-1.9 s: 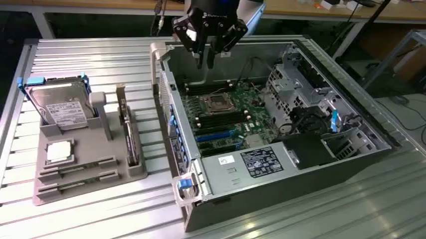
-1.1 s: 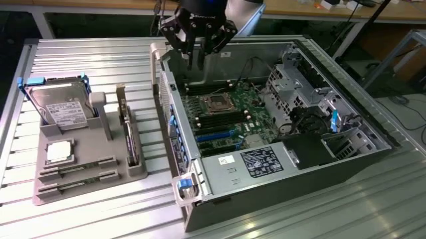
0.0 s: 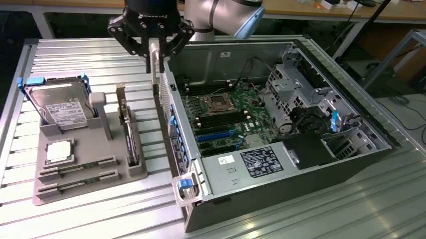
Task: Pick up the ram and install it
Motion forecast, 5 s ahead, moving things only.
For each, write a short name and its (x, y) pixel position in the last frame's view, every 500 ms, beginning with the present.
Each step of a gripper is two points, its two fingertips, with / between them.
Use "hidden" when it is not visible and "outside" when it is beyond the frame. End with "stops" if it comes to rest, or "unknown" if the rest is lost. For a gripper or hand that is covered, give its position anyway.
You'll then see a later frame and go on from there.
gripper: (159, 70)/(149, 70) (135, 73)/(123, 73) (109, 82)/(97, 82) (91, 89)/(79, 89) (74, 96)/(61, 96) (68, 99)/(55, 100) (67, 99)/(53, 100) (67, 99)/(53, 100) (67, 99)/(53, 100) (68, 103)/(55, 105) (70, 107)/(57, 110)

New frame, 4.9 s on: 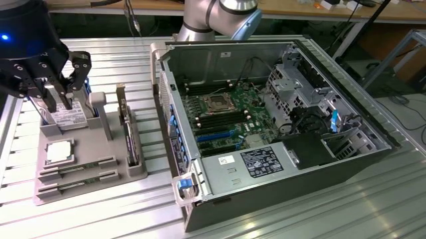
gripper: (69, 106)/(56, 108) (70, 110)/(58, 114) (71, 113)/(59, 117) (72, 118)/(62, 124) (73, 120)/(63, 127) (73, 124)/(65, 131) (74, 126)/(66, 133) (74, 128)/(67, 136) (74, 131)/(69, 139) (75, 134)/(71, 142) (74, 136)/(72, 145)

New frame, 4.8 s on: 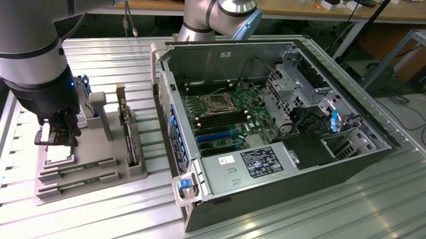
gripper: (74, 136)/(72, 144) (74, 137)/(73, 146) (74, 139)/(73, 147) (74, 145)/(73, 153) (74, 158)/(73, 167) (75, 166)/(74, 175) (77, 175)/(76, 184) stops

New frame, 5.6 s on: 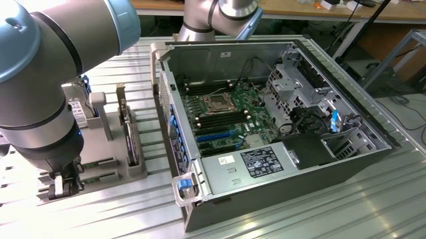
green RAM stick: (79, 183) (79, 183) (79, 183) (79, 183) (79, 183) (79, 183) (79, 183) (74, 177) (68, 170) (62, 163) (57, 154)
gripper: (78, 174)/(77, 189) (79, 175)/(79, 190) (80, 176)/(80, 191) (80, 177)/(81, 191) (81, 180)/(81, 188) (81, 183)/(81, 185) (81, 183)/(81, 185) (76, 177)/(76, 179) (71, 169)/(71, 172) (67, 162)/(66, 165) (62, 155)/(61, 157)

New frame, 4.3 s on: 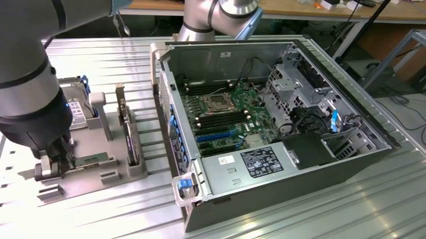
green RAM stick: (65, 166) (59, 158) (54, 149) (49, 141) (47, 134) (58, 132) (76, 128) (93, 122) (114, 116) (134, 111) (152, 107)
gripper: (68, 165)/(68, 167) (64, 158)/(63, 160) (57, 148)/(57, 150) (51, 139)/(51, 141) (48, 134)/(48, 136) (64, 131)/(64, 134) (83, 129)/(83, 131) (95, 121)/(95, 123) (116, 116)/(116, 118) (138, 110)/(139, 112) (152, 108)/(152, 109)

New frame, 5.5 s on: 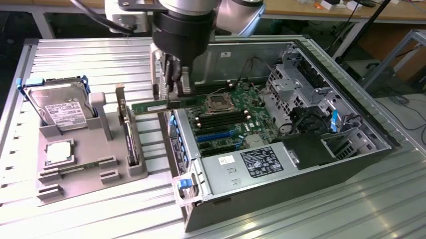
green RAM stick: (170, 104) (193, 100) (209, 97) (216, 95) (222, 93) (228, 91) (234, 88) (234, 92) (234, 96) (232, 99) (230, 101)
gripper: (174, 104)/(174, 106) (192, 101)/(192, 103) (212, 98)/(213, 100) (227, 96)/(228, 97) (237, 92)/(238, 93) (234, 85)/(235, 86) (232, 90)/(233, 92) (230, 95)/(230, 96) (234, 98)/(234, 99) (235, 98)/(236, 100) (227, 102)/(228, 103)

